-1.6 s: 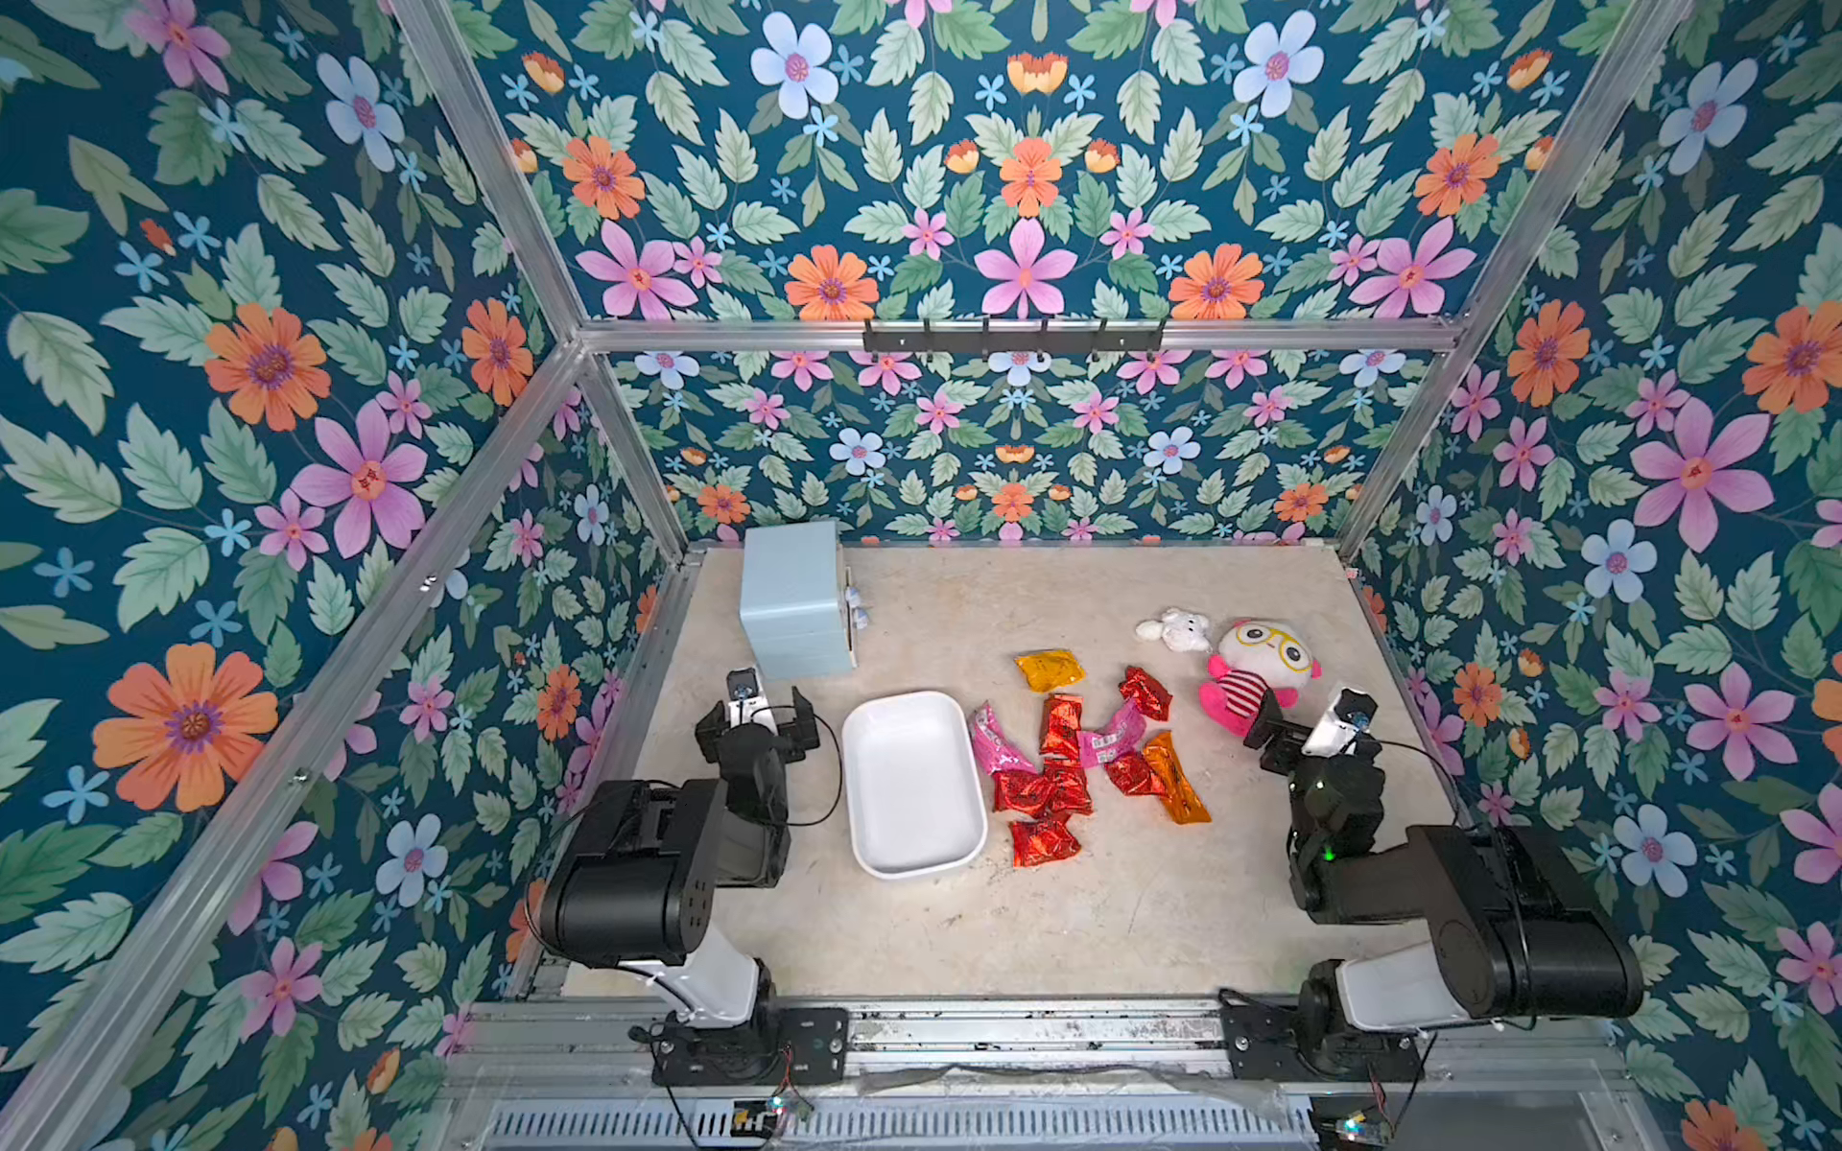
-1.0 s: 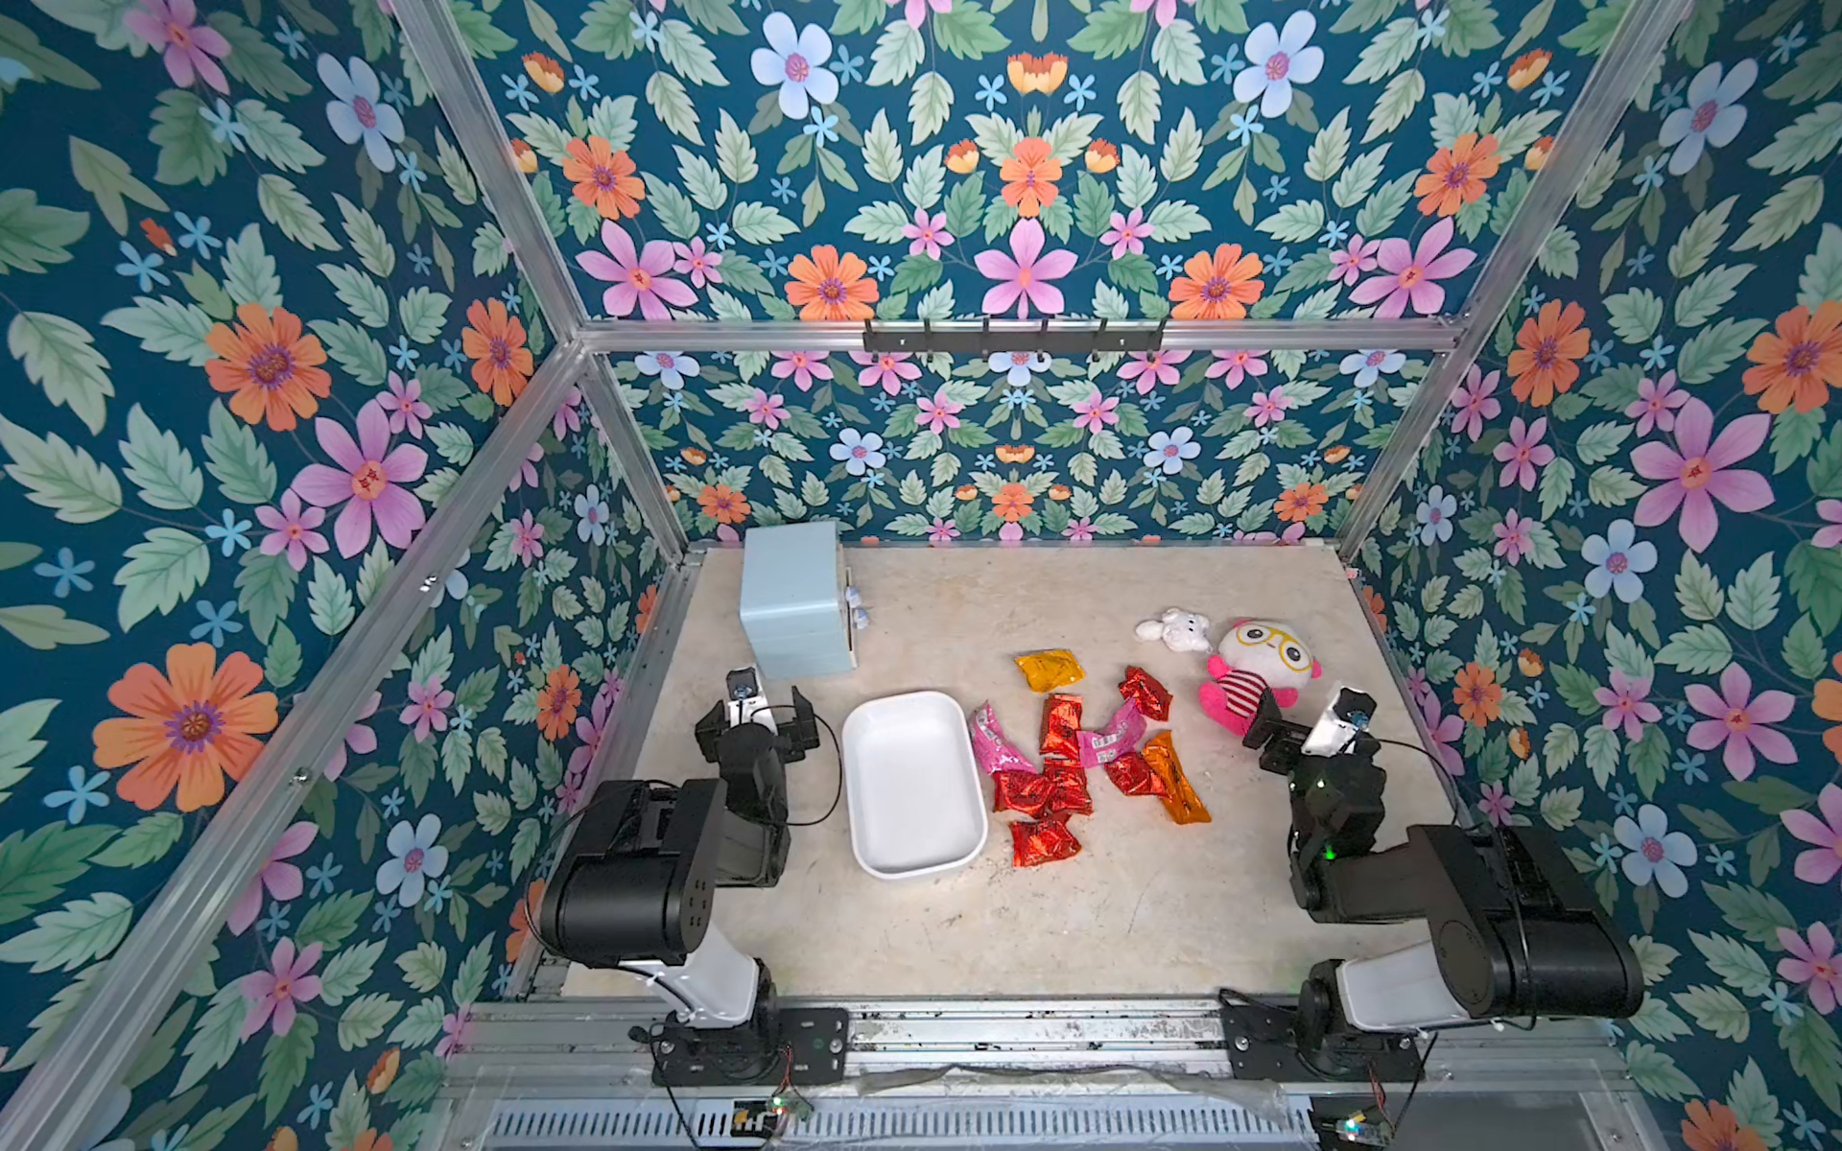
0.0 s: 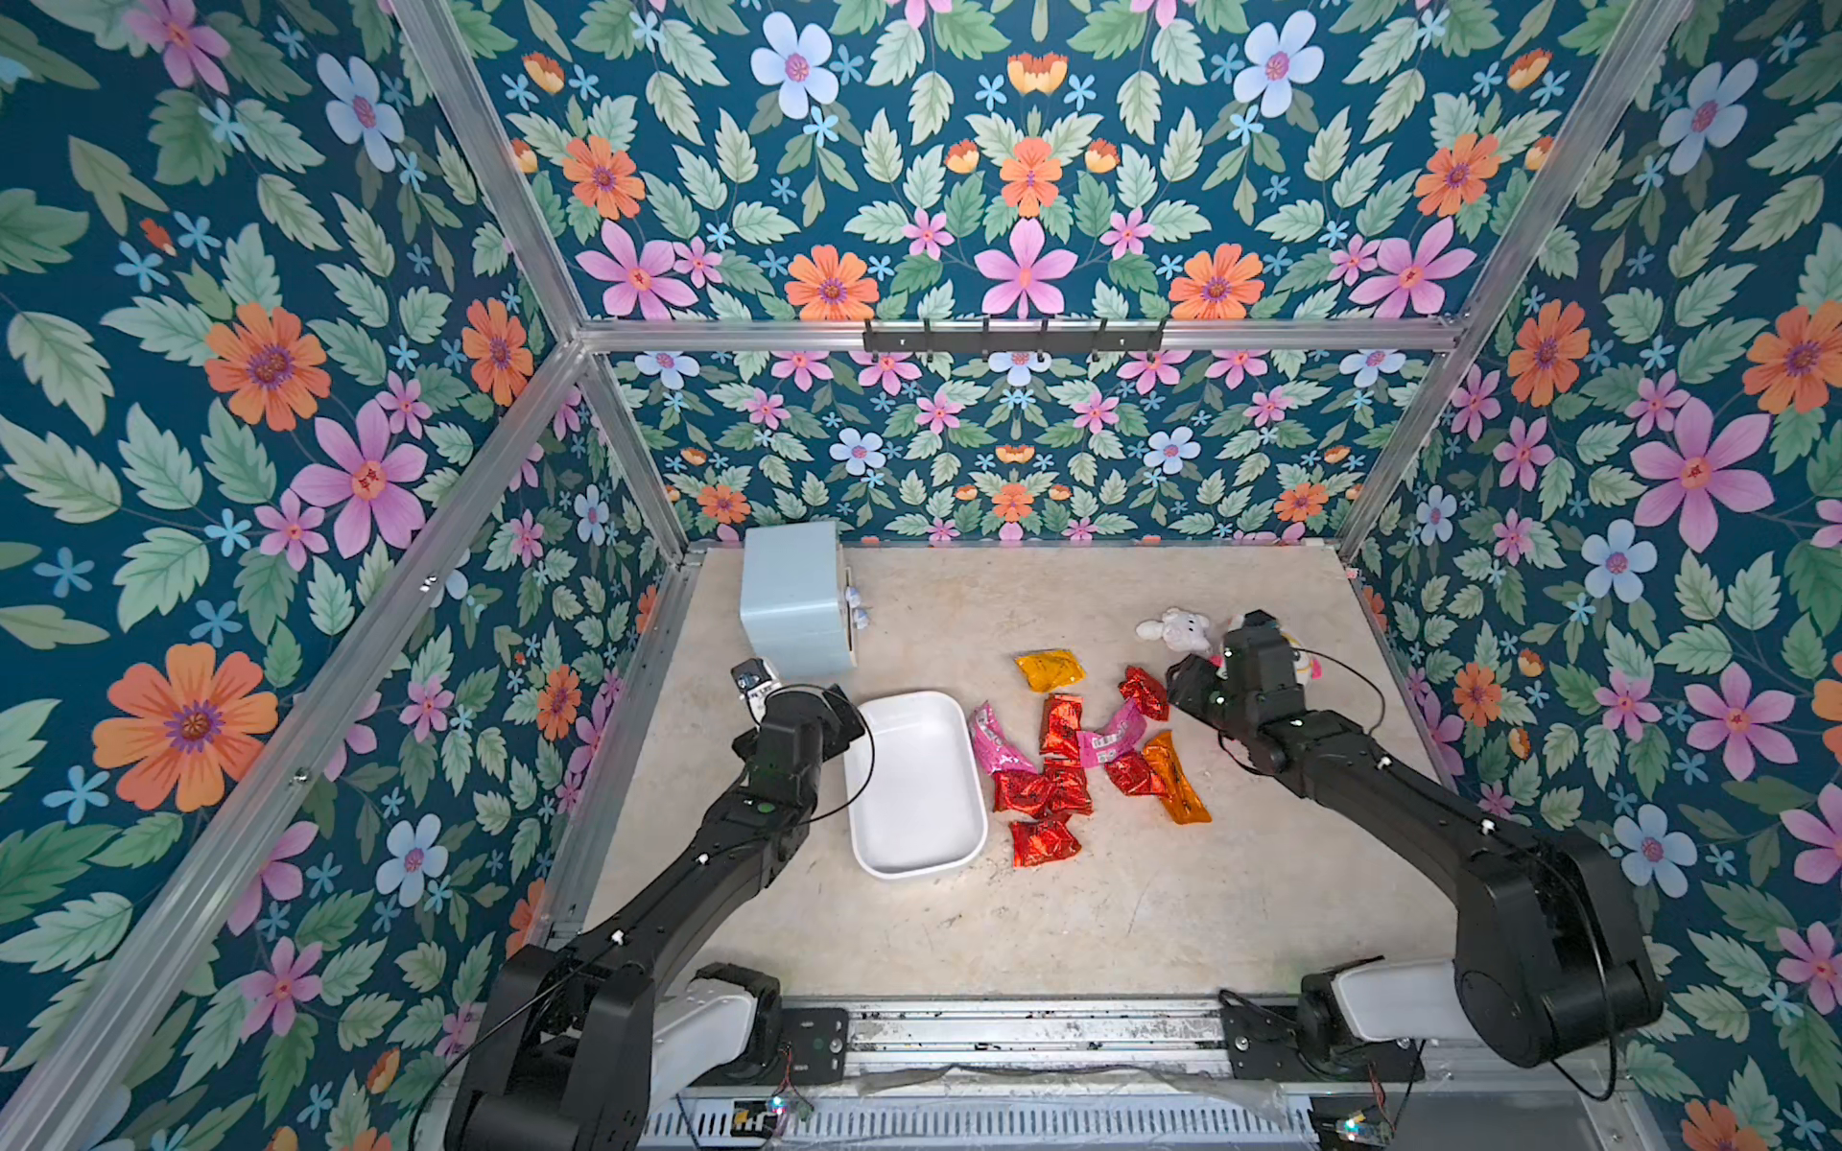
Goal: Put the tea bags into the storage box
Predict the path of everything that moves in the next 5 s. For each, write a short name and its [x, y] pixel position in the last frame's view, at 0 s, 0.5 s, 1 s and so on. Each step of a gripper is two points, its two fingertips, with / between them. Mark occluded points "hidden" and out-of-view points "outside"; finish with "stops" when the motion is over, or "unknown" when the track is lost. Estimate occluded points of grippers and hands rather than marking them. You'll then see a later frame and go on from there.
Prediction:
pink tea bag: [1111, 740] [1103, 730] [1094, 721] [1068, 712] [958, 730] [902, 756] stops
left gripper: [780, 702]/[843, 688] [791, 712]/[847, 707] [803, 723]/[852, 727] [812, 730]/[855, 741] [806, 733]/[848, 746] [806, 735]/[847, 753] [833, 723]/[866, 750] [853, 718]/[880, 750] [846, 723]/[872, 753] stops
right gripper: [1169, 676]/[1200, 711] [1142, 683]/[1164, 711] [1115, 691]/[1128, 711] [1075, 694]/[1079, 708] [964, 708]/[968, 721] [912, 706]/[921, 734] [965, 664]/[971, 703] [1024, 635]/[1023, 675] [1030, 632]/[1028, 672] [1020, 637]/[1018, 677] [1016, 654]/[1017, 687]

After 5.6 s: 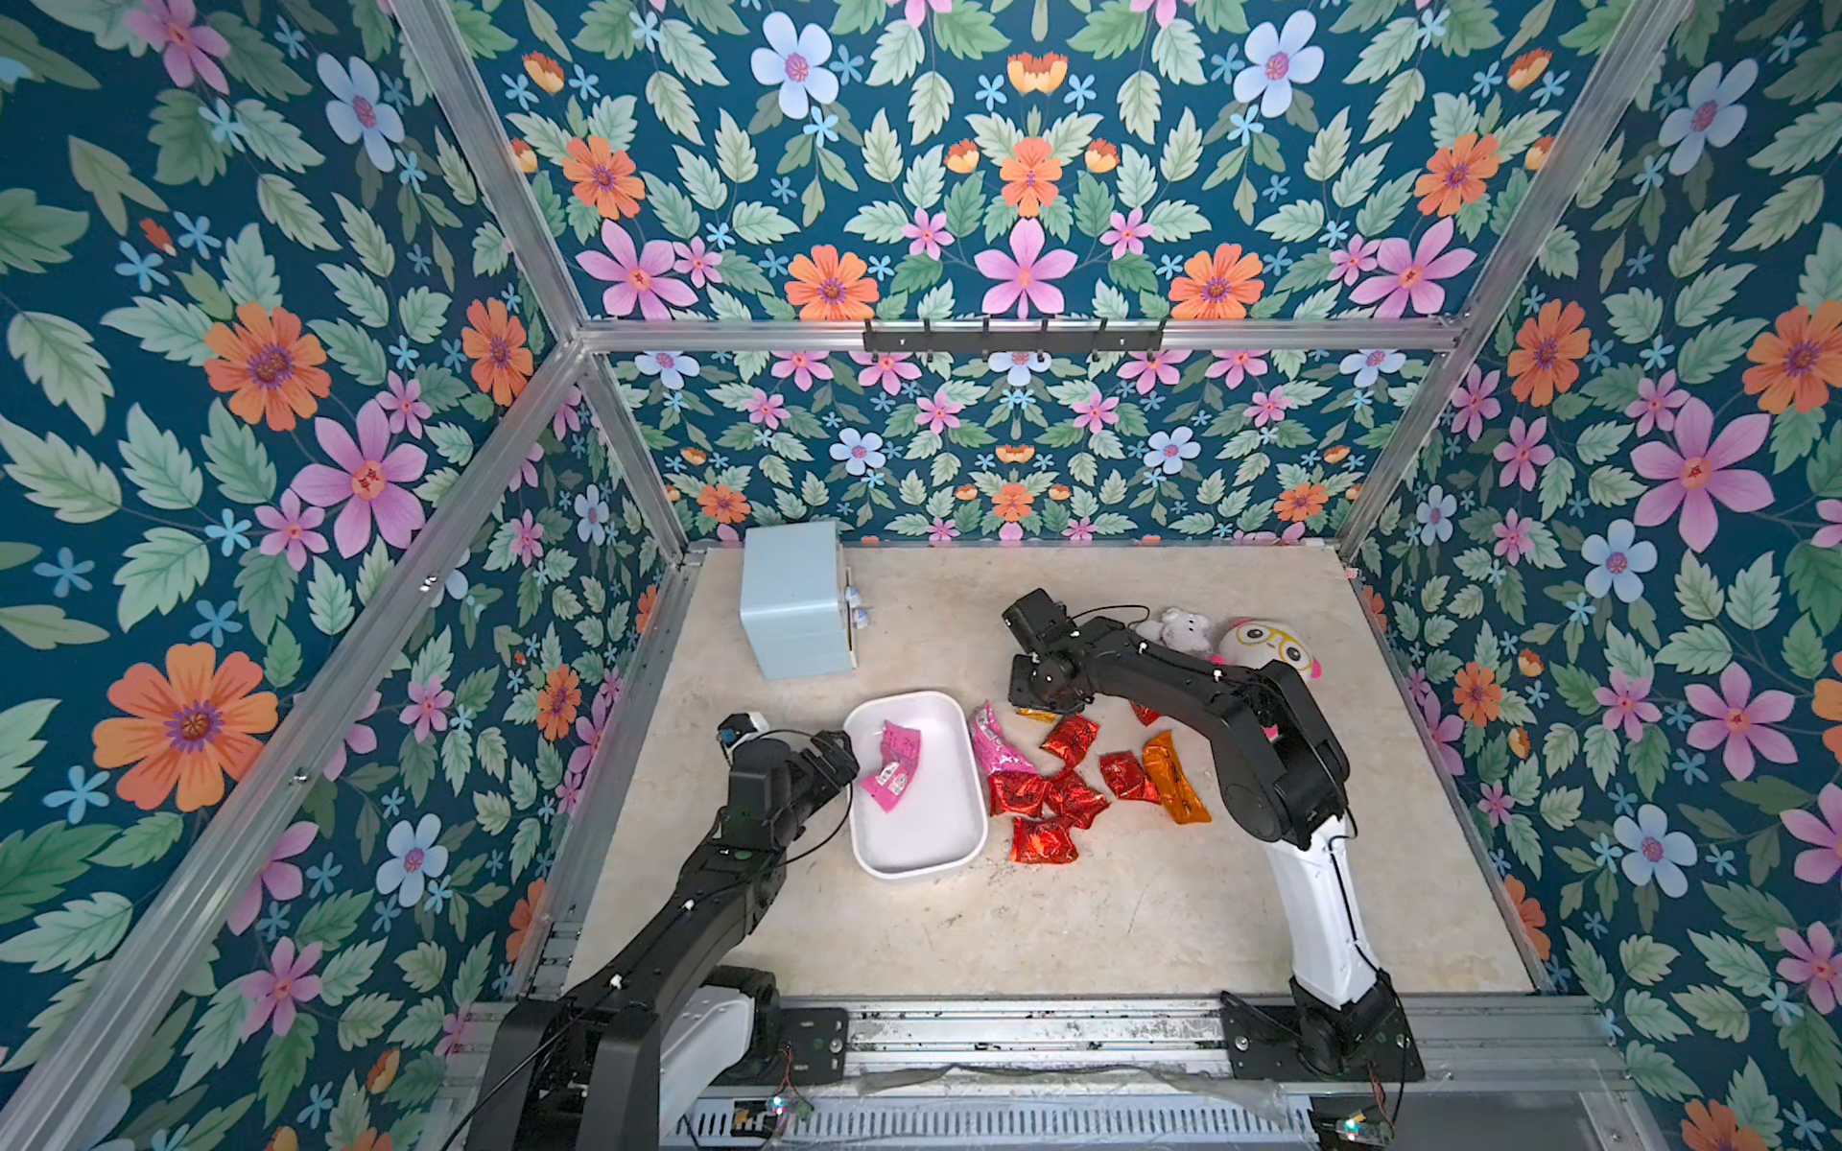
yellow tea bag: [1036, 696] [987, 676] [952, 721] [935, 742] stops
pink tea bag: [999, 745] [999, 745] [999, 745] [999, 745] [999, 745] [999, 745] [1000, 729] [989, 716] [910, 748] [900, 760] [892, 768]
right gripper: [1016, 685]/[1019, 702] [976, 673]/[978, 691] [929, 701]/[933, 722] [943, 704]/[949, 735] [994, 698]/[1002, 740] [981, 718]/[988, 742] [981, 708]/[986, 724] [973, 695]/[976, 709] [903, 715]/[909, 735] [913, 693]/[919, 726] [962, 680]/[964, 723]

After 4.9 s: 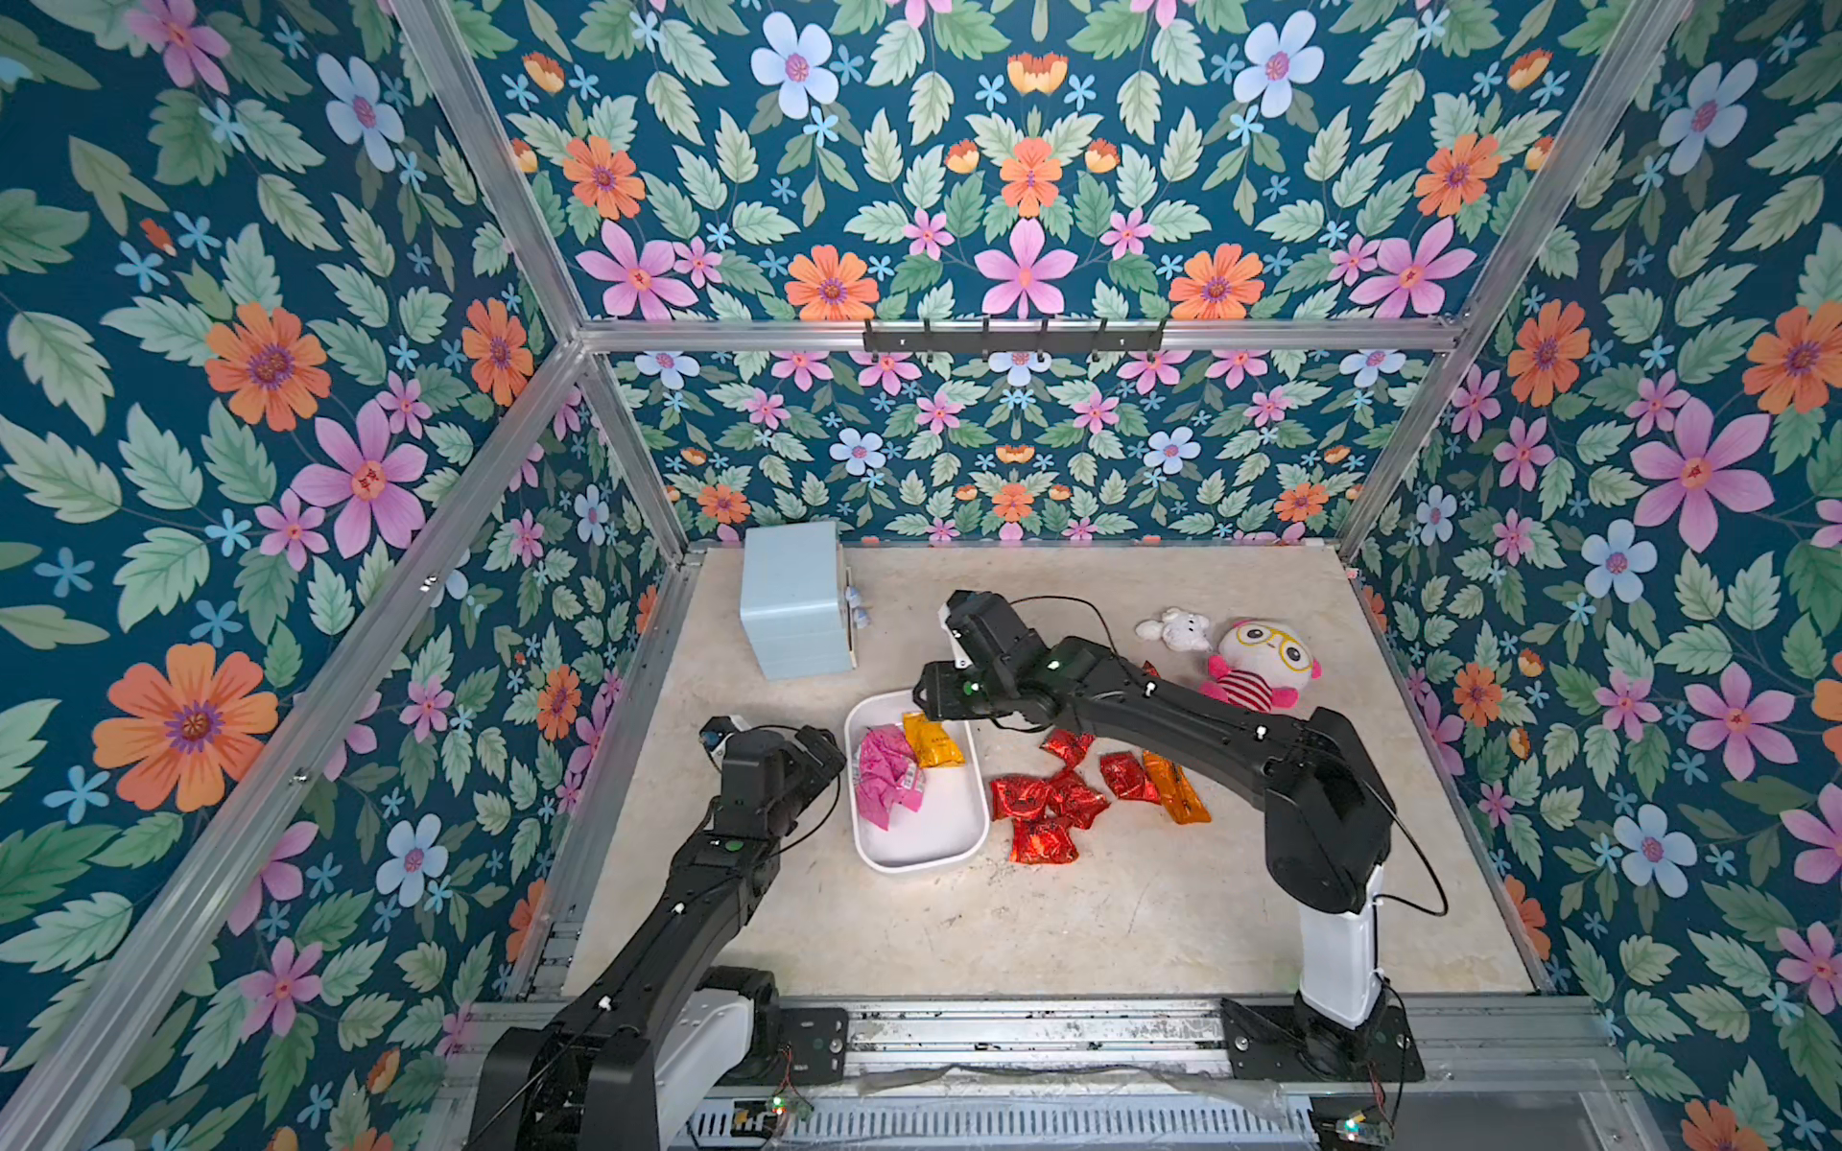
red tea bag: [1068, 740] [1068, 740] [1068, 740] [1065, 737] [991, 722] [950, 783] [950, 820] stops
red tea bag: [1146, 693] hidden [1146, 693] [1146, 693] [1146, 693] [1146, 693] [1146, 693] hidden [1146, 693] [1145, 692] [1106, 689]
right gripper: [921, 676]/[927, 719] [1053, 690]/[1048, 733] [1050, 705]/[1048, 748] [1053, 727]/[1053, 745] [987, 719]/[992, 736] [944, 769]/[951, 792] [945, 748]/[953, 794] [1042, 673]/[1044, 719] [1124, 661]/[1122, 707] [1121, 664]/[1121, 701] [1093, 681]/[1094, 698]

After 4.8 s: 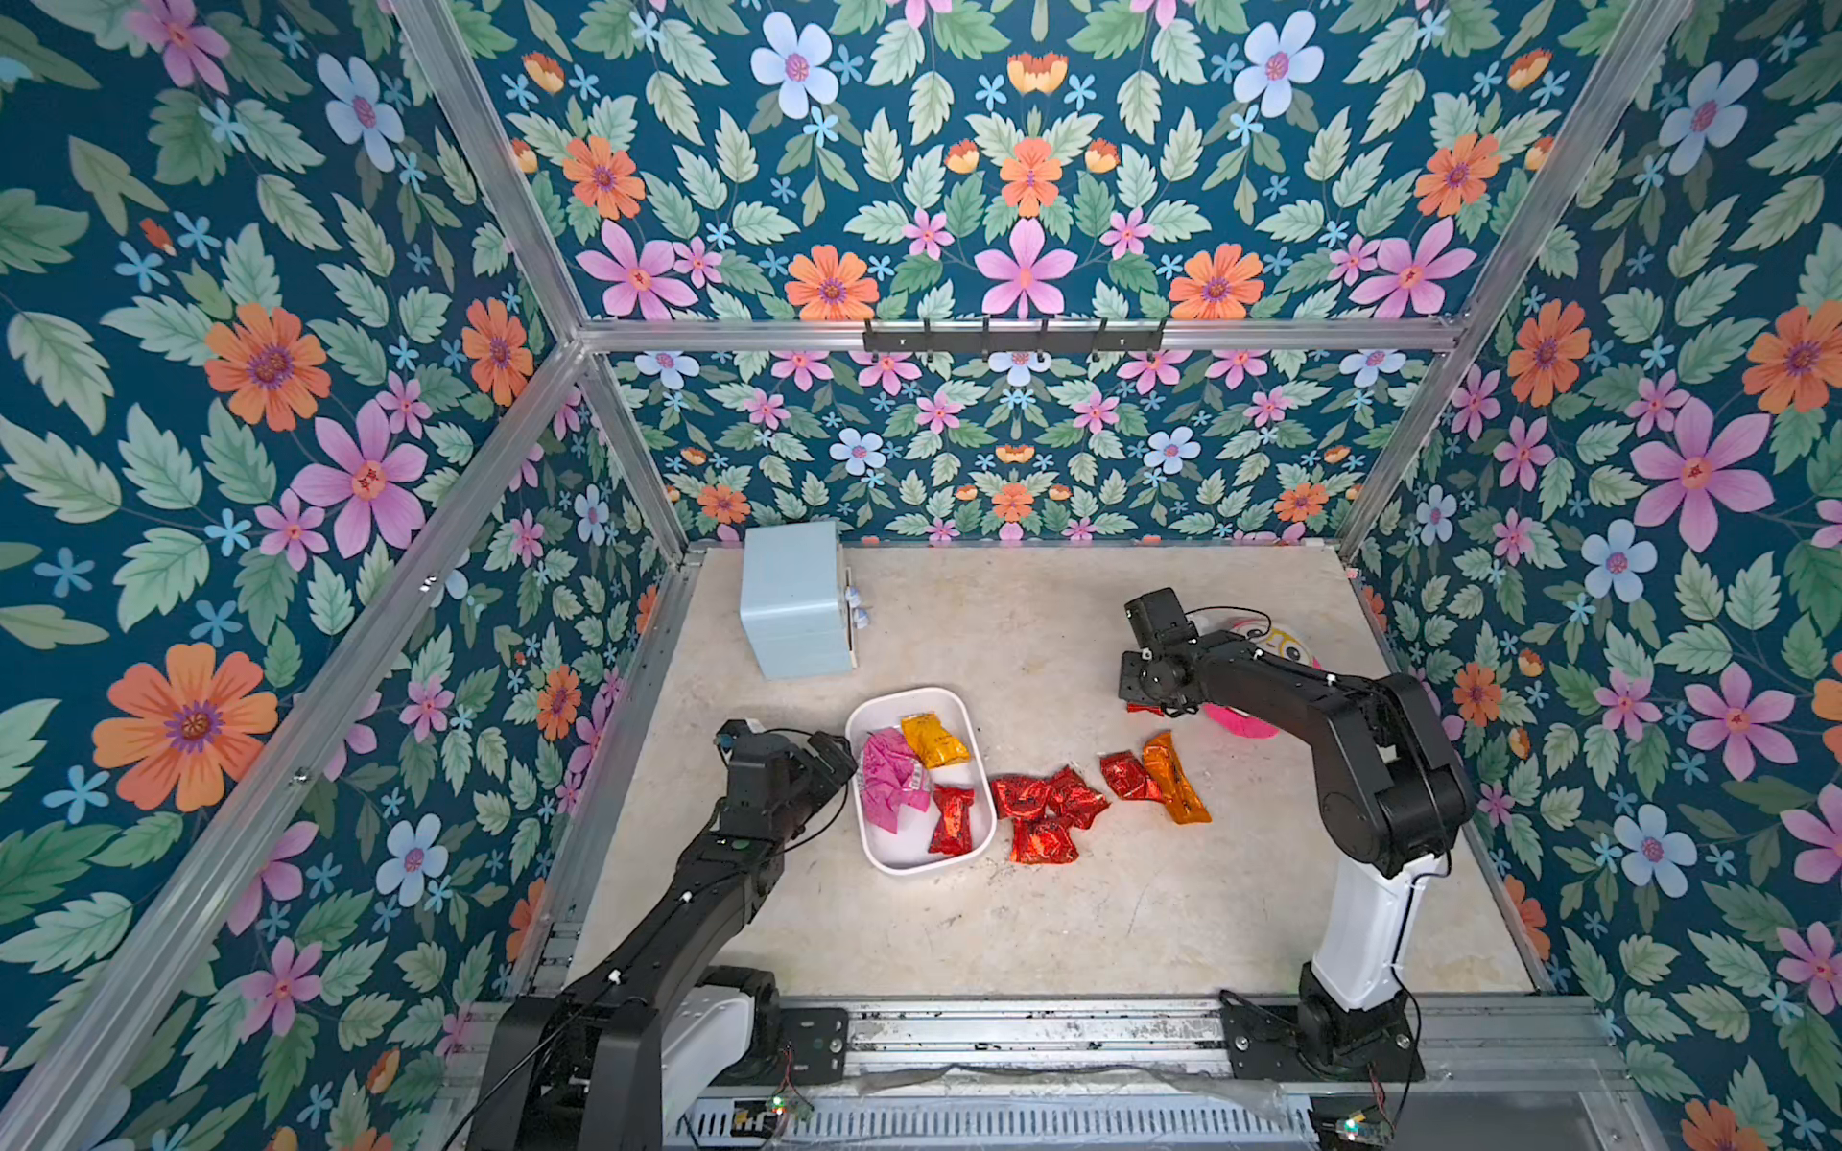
red tea bag: [1143, 688] [1033, 691] [910, 722] stops
orange tea bag: [1171, 780] [1171, 780] [1171, 780] [1171, 780] [1171, 780] [1171, 780] [1171, 780] [1167, 769] [1094, 754] [985, 761] [923, 794]
right gripper: [1125, 679]/[1125, 696] [1027, 685]/[1030, 702] [907, 716]/[912, 734] [904, 699]/[912, 738] [996, 692]/[999, 740] [1111, 714]/[1109, 763] [1154, 719]/[1148, 765] [1150, 739]/[1148, 763] [1086, 737]/[1089, 755] [987, 747]/[994, 764] [922, 775]/[934, 799]

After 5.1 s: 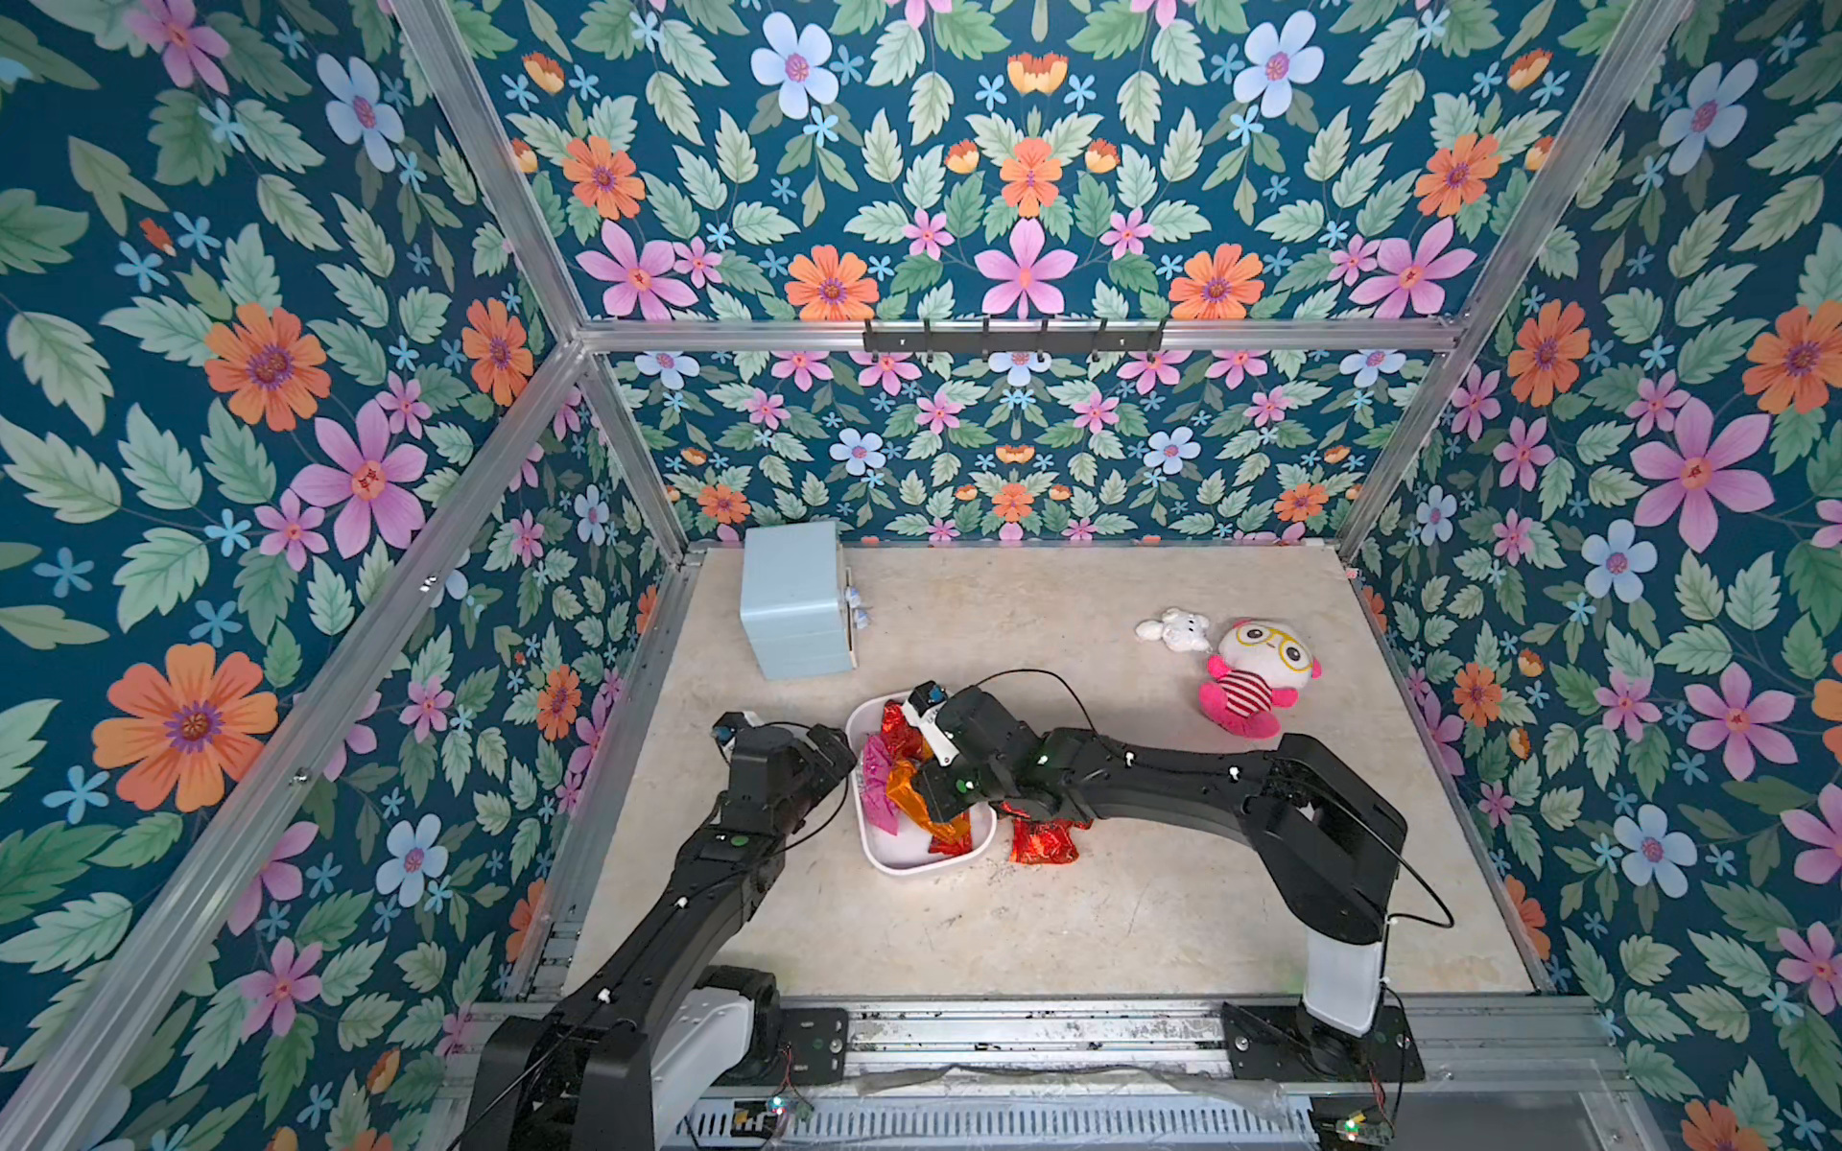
red tea bag: hidden hidden hidden [1117, 774] [1114, 771] [1099, 749] [958, 716] [932, 714] stops
right gripper: [918, 780]/[932, 806] [924, 763]/[945, 806] [1004, 716]/[1013, 765] [1102, 731]/[1097, 780] [1102, 740]/[1099, 777] [1093, 740]/[1094, 757] [964, 708]/[967, 725] [935, 702]/[941, 722] [947, 682]/[953, 725] [1012, 740]/[1018, 788] [1055, 795]/[1056, 842]

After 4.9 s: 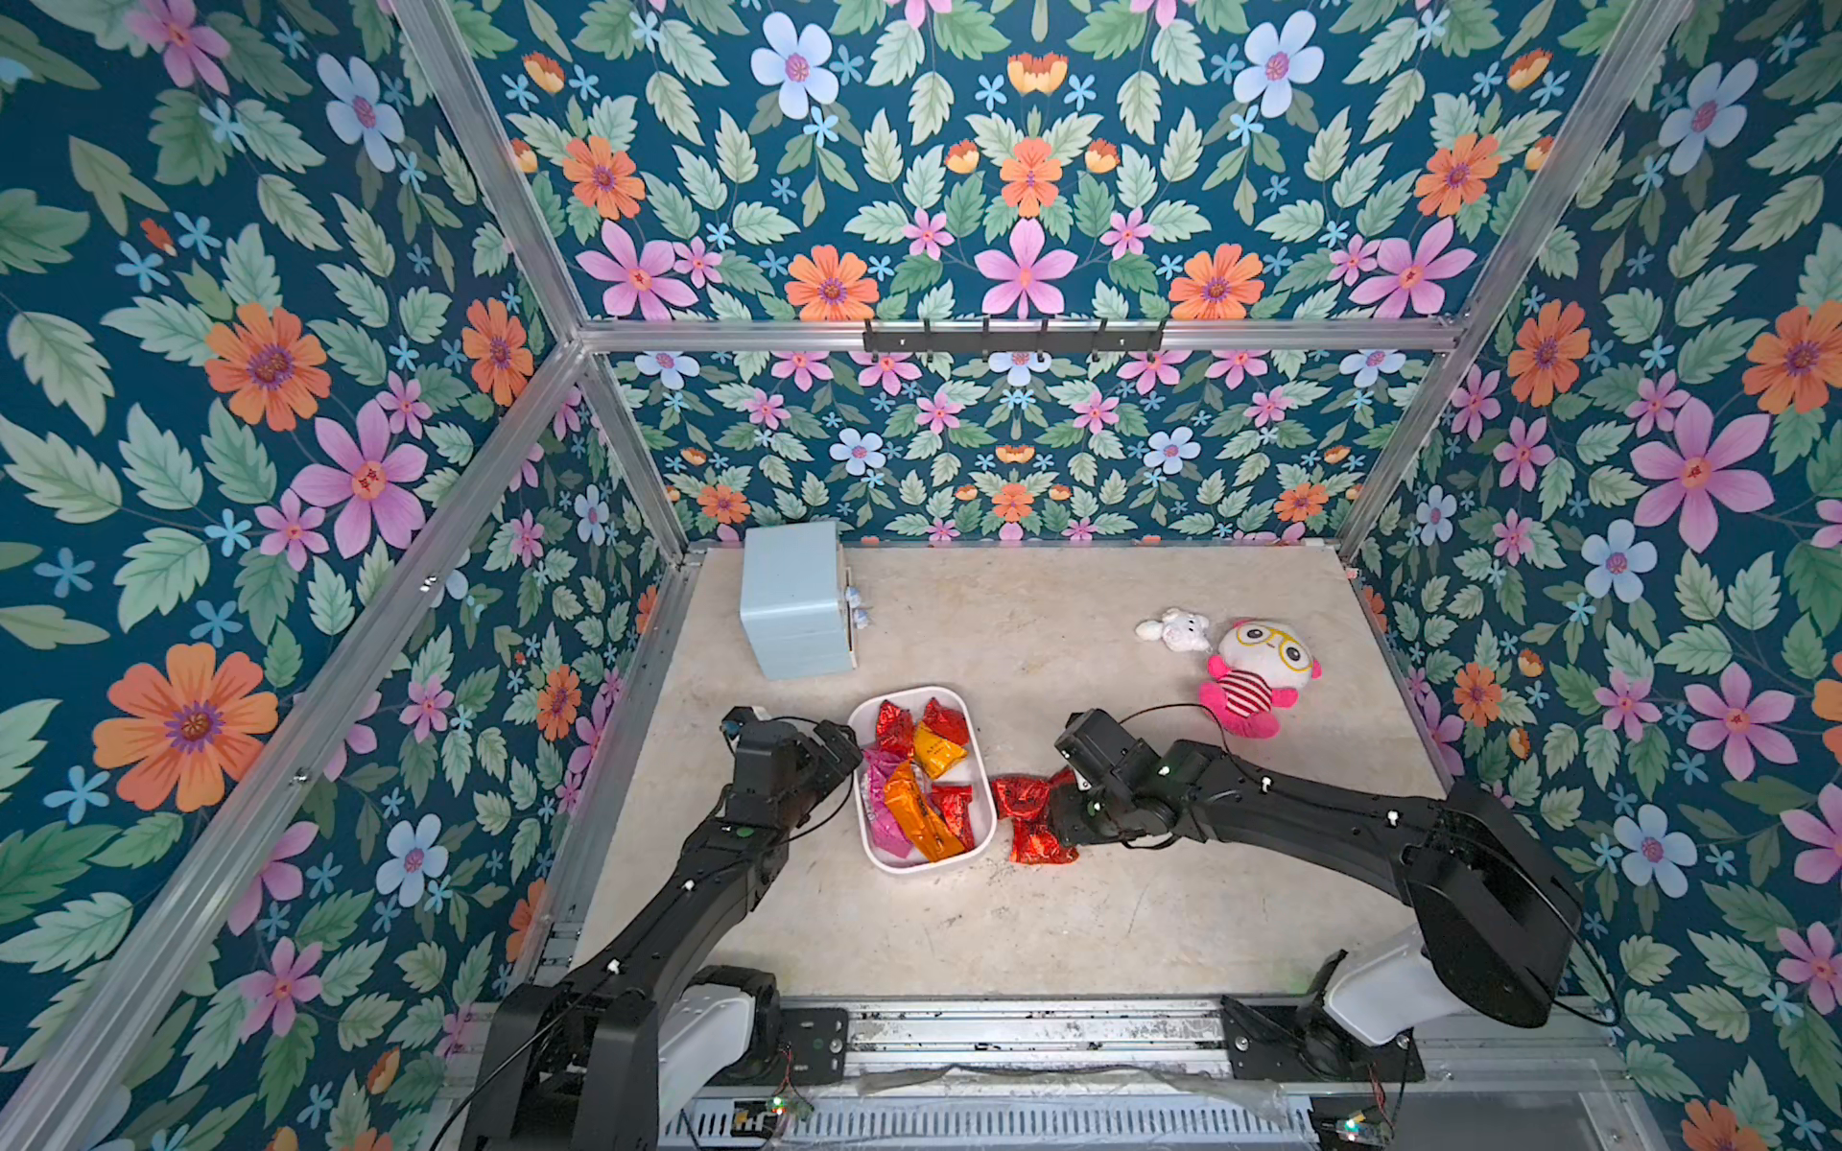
red tea bag: [1042, 840] [1035, 838] [1041, 818] [1016, 767] [924, 724] [918, 743] stops
red tea bag: [1019, 797] [1019, 790] [1018, 785] [1016, 783] [1016, 783] [1016, 783] [1016, 783] [1016, 783] [1020, 792] [1022, 785] [996, 768]
right gripper: [1056, 791]/[1056, 840] [1049, 810]/[1054, 847] [1056, 811]/[1059, 830] [1035, 764]/[1037, 782] [946, 720]/[949, 739] [939, 733]/[945, 765] [989, 717]/[995, 763] [1024, 729]/[1022, 772] [1028, 740]/[1026, 780] [1031, 749]/[1030, 772] [1007, 742]/[1010, 757]

